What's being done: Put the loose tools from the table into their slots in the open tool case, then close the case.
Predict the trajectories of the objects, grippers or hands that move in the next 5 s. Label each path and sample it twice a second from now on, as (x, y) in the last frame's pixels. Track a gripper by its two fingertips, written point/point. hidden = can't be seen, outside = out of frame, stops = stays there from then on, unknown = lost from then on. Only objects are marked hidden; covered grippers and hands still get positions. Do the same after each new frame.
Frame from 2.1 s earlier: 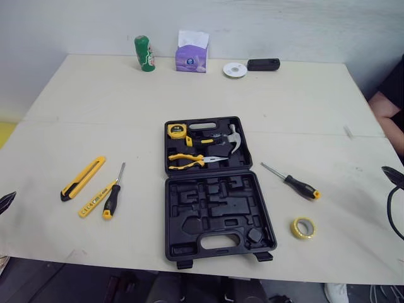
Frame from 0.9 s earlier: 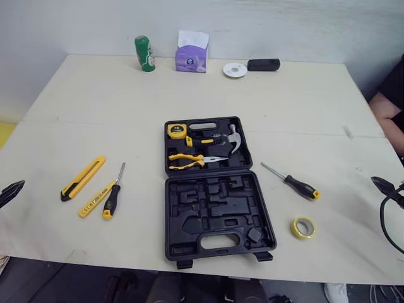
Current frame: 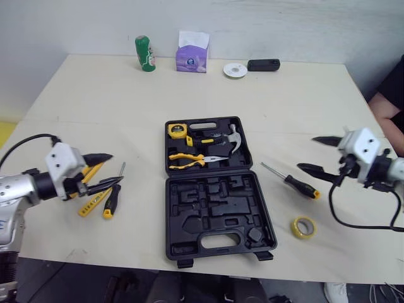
black tool case: (215, 191) (215, 191) (216, 191) (213, 193) (209, 197) (206, 199) (206, 199) (204, 199) stops
left gripper: (113, 156)/(124, 177) (157, 180)/(158, 182) (169, 177)/(169, 181) (170, 174)/(169, 178) (164, 176)/(163, 179) (140, 175)/(143, 179) (43, 163)/(64, 177) (25, 168)/(49, 184) (27, 178)/(50, 194) (29, 187)/(51, 204) (58, 189)/(82, 205)
right gripper: (311, 139)/(297, 165) (267, 171)/(266, 174) (252, 167)/(252, 170) (252, 174)/(254, 177) (255, 178)/(255, 180) (274, 177)/(270, 183) (361, 159)/(340, 182) (360, 149)/(337, 177) (337, 141)/(315, 172) (314, 133)/(294, 166) (292, 139)/(279, 175)

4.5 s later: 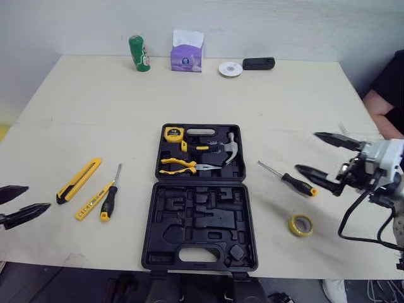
black tool case: (200, 199) (202, 199) (204, 199) (205, 199) stops
black and yellow flathead screwdriver: (111, 194) (113, 193) (115, 192) (118, 191) (121, 190) (124, 158) (182, 162) (207, 187) (203, 188) (200, 190) (196, 188)
black and yellow Phillips screwdriver: (290, 180) (292, 181) (294, 182) (295, 183) (297, 183) stops
yellow voltage tester pen: (96, 200) (98, 199) (100, 197) (102, 196) (103, 195) stops
left gripper: (29, 187)/(51, 204) (58, 189)/(82, 205) (87, 191)/(114, 207) (107, 194)/(131, 206) (114, 196)/(129, 202) (116, 165)/(129, 171) (166, 158)/(164, 175) (191, 183)/(189, 193) (191, 183)/(188, 193) (189, 185)/(186, 195) (187, 182)/(185, 195)
right gripper: (314, 133)/(294, 166) (292, 139)/(279, 175) (271, 145)/(263, 183) (258, 148)/(253, 188) (256, 146)/(250, 186) (258, 144)/(251, 184) (281, 153)/(274, 191) (283, 163)/(276, 199) (288, 174)/(279, 210) (292, 178)/(283, 214) (290, 174)/(280, 211)

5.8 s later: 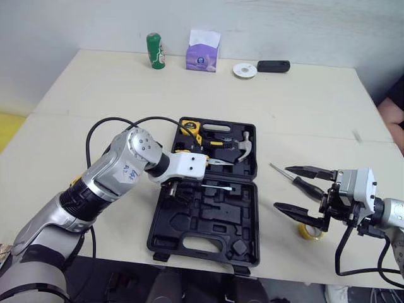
black and yellow flathead screwdriver: (197, 185) (196, 185) (197, 185) (197, 185) (197, 186) (199, 190) (197, 191) (195, 192) stops
left gripper: (194, 179)/(191, 200) (203, 168)/(202, 187) (199, 172)/(199, 176) (196, 182)/(195, 185) (202, 181)/(201, 185) (194, 184)/(195, 188) (129, 181)/(141, 188) (65, 178)/(87, 187) (44, 172)/(70, 186) (86, 163)/(108, 183) (129, 154)/(145, 180)
right gripper: (285, 168)/(273, 205) (284, 164)/(272, 199) (283, 164)/(271, 199) (282, 166)/(271, 202) (282, 166)/(271, 202) (291, 170)/(279, 204) (334, 181)/(320, 209) (378, 192)/(362, 215) (398, 195)/(379, 214) (382, 187)/(360, 205) (366, 178)/(341, 195)

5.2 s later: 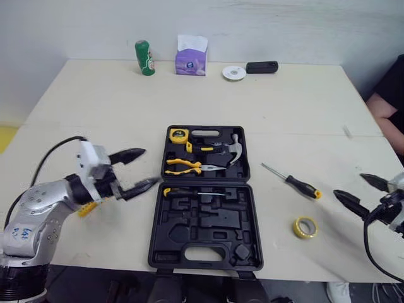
black and yellow Phillips screwdriver: (293, 182) (294, 182) (295, 182) (293, 177) (290, 171) (235, 182) (216, 203) (215, 199) stops
left gripper: (146, 150)/(160, 179) (187, 173)/(191, 212) (199, 185)/(200, 227) (198, 182)/(198, 224) (196, 176)/(194, 219) (158, 182)/(161, 218) (150, 189)/(154, 224) (153, 187)/(160, 221) (153, 189)/(160, 223) stops
right gripper: (360, 175)/(333, 191) (325, 178)/(308, 197) (312, 181)/(297, 200) (309, 179)/(297, 194) (306, 175)/(299, 186) (256, 181)/(254, 196) (232, 199)/(229, 210) (229, 194)/(226, 205) (229, 194)/(227, 208) (229, 193)/(228, 211) (226, 192)/(225, 212)

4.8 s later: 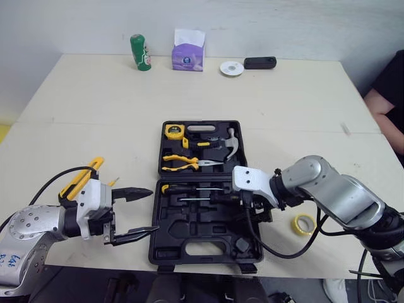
left gripper: (153, 193)/(160, 227) (154, 187)/(161, 221) (155, 182)/(163, 215) (156, 185)/(164, 218) (158, 188)/(165, 222) (120, 185)/(135, 214) (72, 181)/(96, 203) outside outside outside outside
right gripper: (230, 193)/(229, 213) (221, 192)/(219, 209) (211, 191)/(210, 205) (209, 193)/(208, 203) (206, 196)/(205, 202) (244, 182)/(237, 197) (292, 163)/(278, 191) outside outside (373, 165)/(343, 187) (302, 160)/(287, 192)

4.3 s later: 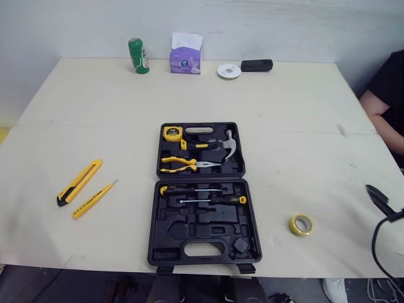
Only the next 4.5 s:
yellow voltage tester pen: (94, 200) (94, 200) (94, 200) (94, 200) (98, 198) (109, 189) (123, 180) (141, 183) (161, 194) (182, 205)
left gripper: outside outside (71, 187)/(88, 208) (85, 190)/(100, 209) (93, 188)/(106, 204) (108, 181)/(116, 195) (124, 173)/(128, 186) (142, 177)/(144, 188) (161, 189)/(162, 199) (180, 200)/(180, 210)
right gripper: (401, 167)/(366, 185) (331, 162)/(309, 190) (260, 158)/(253, 195) (244, 158)/(238, 196) (242, 158)/(236, 196) (245, 159)/(239, 198) (248, 161)/(243, 199) (252, 167)/(247, 205) (256, 175)/(250, 212) (260, 183)/(254, 219)

